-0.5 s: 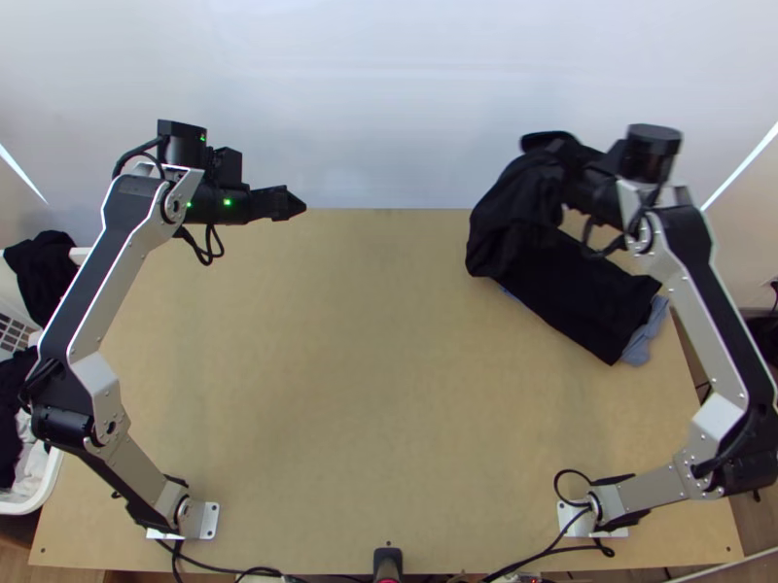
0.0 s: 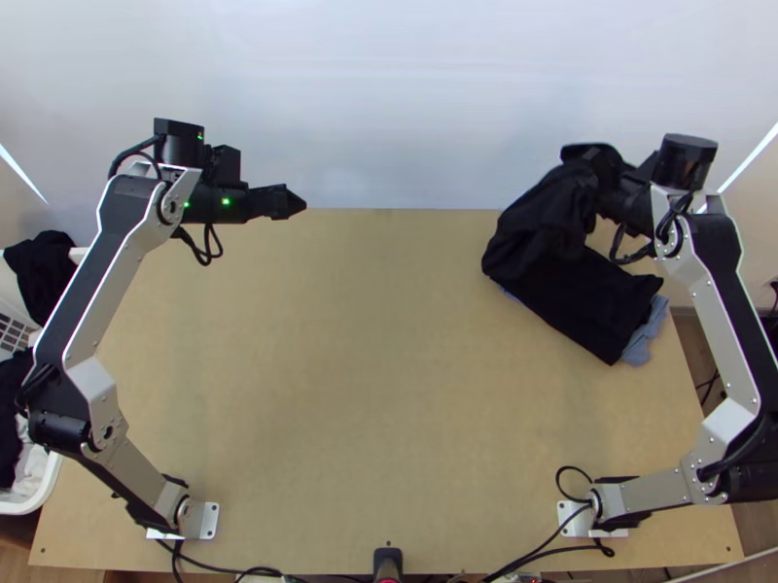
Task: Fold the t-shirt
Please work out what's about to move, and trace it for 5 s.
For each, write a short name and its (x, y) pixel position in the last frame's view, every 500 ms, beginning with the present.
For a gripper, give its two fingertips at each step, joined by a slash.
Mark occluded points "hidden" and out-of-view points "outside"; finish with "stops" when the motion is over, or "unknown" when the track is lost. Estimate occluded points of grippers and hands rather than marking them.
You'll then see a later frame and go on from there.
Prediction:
black t-shirt: (545, 220) (571, 250) (597, 281) (601, 297) stops
robot's left gripper: (274, 210)/(308, 207) (266, 213)/(300, 210) (268, 215)/(301, 213) (272, 214)/(304, 213) (266, 213)/(298, 212) (258, 205)/(290, 204) (229, 204)/(261, 197) (209, 212)/(242, 204) (193, 233)/(231, 228) (106, 234)/(154, 223) (84, 267)/(137, 255)
robot's right gripper: (576, 175)/(578, 178) (621, 209)/(623, 212) (662, 273)/(665, 276) (651, 290)/(674, 310) (678, 271)/(726, 296) (670, 268)/(721, 290) (624, 277)/(660, 301) (618, 240)/(661, 257) (560, 256)/(603, 263) (577, 197)/(636, 197) (698, 303)/(776, 300)

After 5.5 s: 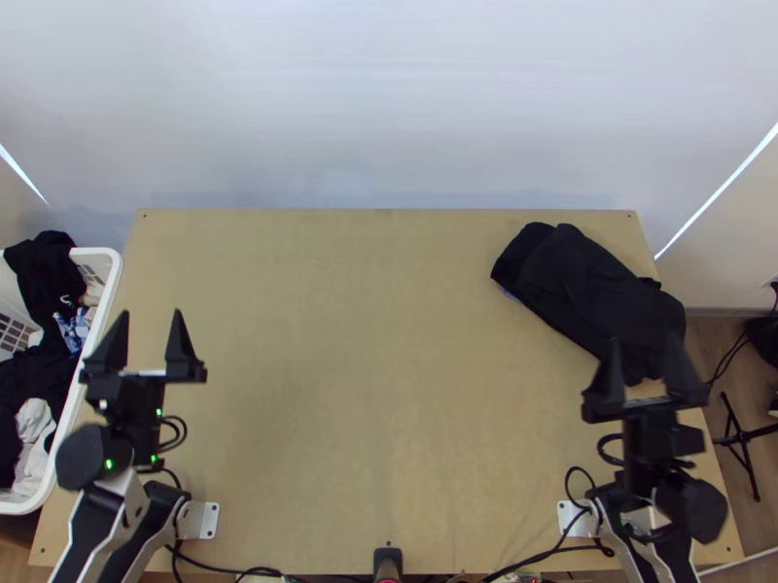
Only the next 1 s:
robot's left gripper: (131, 308)/(185, 309) (155, 339)/(205, 341) (168, 350)/(214, 351)
robot's right gripper: (606, 336)/(667, 327) (547, 350)/(593, 341) (545, 354)/(588, 349)

